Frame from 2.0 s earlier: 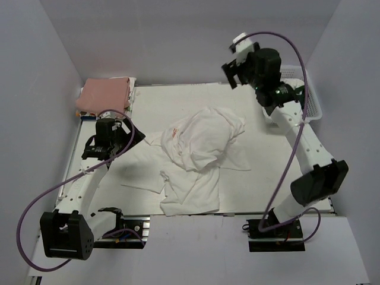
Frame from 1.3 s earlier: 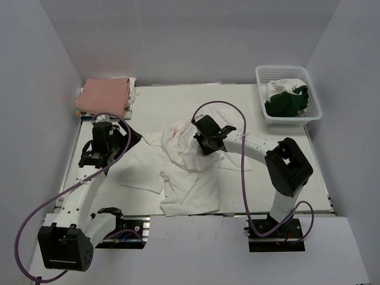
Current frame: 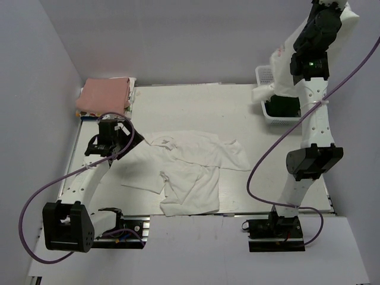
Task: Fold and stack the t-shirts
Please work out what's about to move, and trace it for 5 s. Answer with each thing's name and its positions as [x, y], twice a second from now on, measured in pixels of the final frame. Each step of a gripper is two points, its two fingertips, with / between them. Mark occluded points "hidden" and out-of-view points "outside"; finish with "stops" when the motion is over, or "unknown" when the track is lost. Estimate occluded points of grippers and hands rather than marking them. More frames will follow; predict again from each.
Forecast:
white t-shirt with red print: [302, 62] [299, 78] [292, 88] [289, 93] stops
plain white t-shirt: [184, 169] [184, 169] [184, 169] [184, 169] [184, 169] [184, 169] [184, 169] [186, 169] [186, 142] [188, 90] [199, 105]
robot's left gripper: [129, 149]/[143, 138] [133, 146]/[146, 135] [133, 147]/[147, 135] [134, 146]/[148, 135] [134, 153]/[148, 142] [132, 180]/[146, 167] [129, 185]/[142, 172] [142, 174]/[142, 174] [136, 118]/[136, 118] [92, 62]/[92, 62] [66, 50]/[66, 50]
robot's right gripper: outside/[338, 0] [337, 12]/[338, 12] [279, 90]/[296, 94] [243, 74]/[258, 68] [207, 136]/[218, 129] [225, 150]/[242, 148] [228, 150]/[245, 149] [228, 148]/[228, 148] [236, 113]/[236, 113] [287, 62]/[287, 62] [344, 36]/[344, 36]

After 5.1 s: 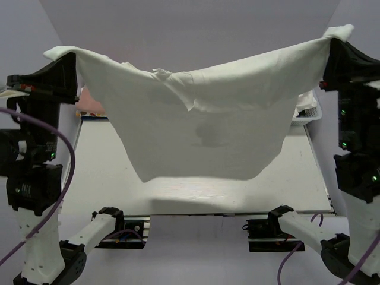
plain white t-shirt: [201, 110] [188, 161] [190, 152] [190, 151] [192, 141] [193, 139] [193, 140] [193, 141] [190, 146] [194, 152] [194, 153]
robot's left gripper: [72, 48]/[72, 48] [129, 125]/[145, 116] [145, 137]/[160, 129] [152, 155]/[167, 146] [163, 110]/[177, 103] [175, 105]/[189, 101] [160, 132]/[177, 128] [158, 145]/[174, 140] [146, 148]/[163, 142] [140, 150]/[157, 144] [139, 148]/[156, 144]
robot's right gripper: [333, 33]/[333, 33] [236, 113]/[249, 113] [222, 119]/[238, 117] [211, 123]/[226, 124] [219, 159]/[235, 162] [202, 162]/[220, 157] [208, 143]/[223, 143] [207, 144]/[214, 144] [226, 149]/[226, 149] [271, 175]/[272, 176] [255, 149]/[273, 157]

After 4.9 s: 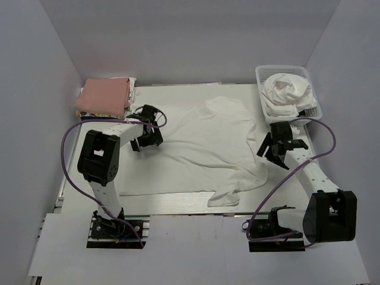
plain white t-shirt: [194, 153] [194, 153] [192, 153] [192, 153] [191, 153] [196, 129] stops
robot's left gripper: [139, 150]/[156, 145] [149, 127]/[166, 122] [144, 139]/[161, 134] [137, 141]/[154, 136] [141, 140]/[158, 135] [150, 114]/[166, 110] [135, 138]/[153, 130] [129, 160]/[146, 150] [130, 162]/[146, 151] [123, 164]/[140, 152] [126, 155]/[142, 145]
robot's right gripper: [263, 156]/[280, 165] [226, 141]/[244, 142] [242, 140]/[259, 142] [252, 134]/[271, 138] [231, 146]/[248, 148] [234, 118]/[250, 121] [198, 147]/[215, 142] [193, 177]/[206, 174] [209, 168]/[209, 168] [248, 183]/[260, 188] [232, 152]/[250, 157]

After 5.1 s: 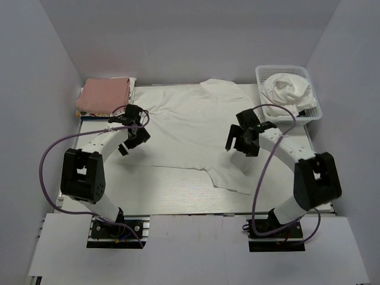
plain white t-shirt: [195, 129] [195, 129] [196, 128] [196, 129] [196, 129] [196, 129] [196, 129] [197, 144] [197, 143] [196, 132] [196, 127]
robot's left gripper: [127, 153]/[143, 142] [131, 156]/[146, 146] [133, 157]/[148, 147] [120, 152]/[135, 139] [120, 170]/[131, 160] [127, 159]/[127, 159] [128, 161]/[128, 161] [126, 182]/[126, 182] [130, 169]/[130, 169] [130, 145]/[130, 145] [125, 141]/[136, 128]
robot's right gripper: [228, 150]/[246, 155] [233, 145]/[247, 153] [246, 139]/[262, 143] [230, 132]/[248, 130] [233, 165]/[252, 163] [225, 178]/[243, 176] [235, 192]/[235, 192] [245, 205]/[245, 205] [238, 182]/[238, 182] [241, 145]/[241, 145] [235, 128]/[244, 129]

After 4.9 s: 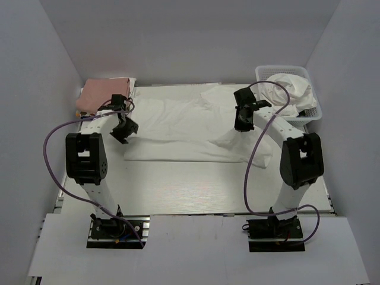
plain white t-shirt: [196, 127] [196, 127] [196, 127] [196, 127] [196, 127] [195, 126] [194, 124] [194, 124] [197, 143] [199, 155] [199, 155]
robot's left gripper: [127, 142]/[135, 133] [124, 142]/[136, 129] [123, 153]/[137, 140] [130, 138]/[144, 125] [135, 147]/[149, 136] [132, 151]/[146, 140] [131, 152]/[146, 141] [132, 153]/[146, 142] [134, 174]/[148, 161] [123, 140]/[137, 126] [125, 121]/[139, 111]
robot's right gripper: [239, 130]/[241, 130] [227, 136]/[245, 138] [208, 133]/[222, 135] [214, 126]/[230, 127] [211, 132]/[226, 134] [203, 134]/[218, 136] [204, 122]/[218, 125] [228, 139]/[243, 144] [239, 167]/[255, 175] [243, 136]/[259, 143] [232, 104]/[248, 110]

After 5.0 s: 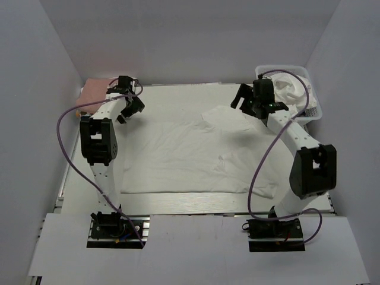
plain white t-shirt: [199, 155] [199, 155] [199, 155] [199, 155] [199, 156] [199, 156] [199, 162] [198, 167] stops
robot's left gripper: [125, 122]/[139, 112] [125, 125]/[136, 118] [130, 125]/[131, 124] [131, 128]/[131, 128] [131, 127]/[131, 127] [130, 130]/[130, 130] [124, 144]/[124, 144] [121, 150]/[121, 150] [110, 163]/[123, 150] [128, 151]/[142, 138] [131, 165]/[146, 153]
robot's right gripper: [232, 104]/[248, 111] [233, 106]/[249, 111] [232, 107]/[249, 111] [223, 100]/[238, 100] [225, 108]/[230, 107] [230, 113]/[230, 113] [246, 131]/[246, 131] [254, 149]/[254, 149] [236, 177]/[253, 179] [230, 160]/[246, 163] [225, 158]/[241, 164]

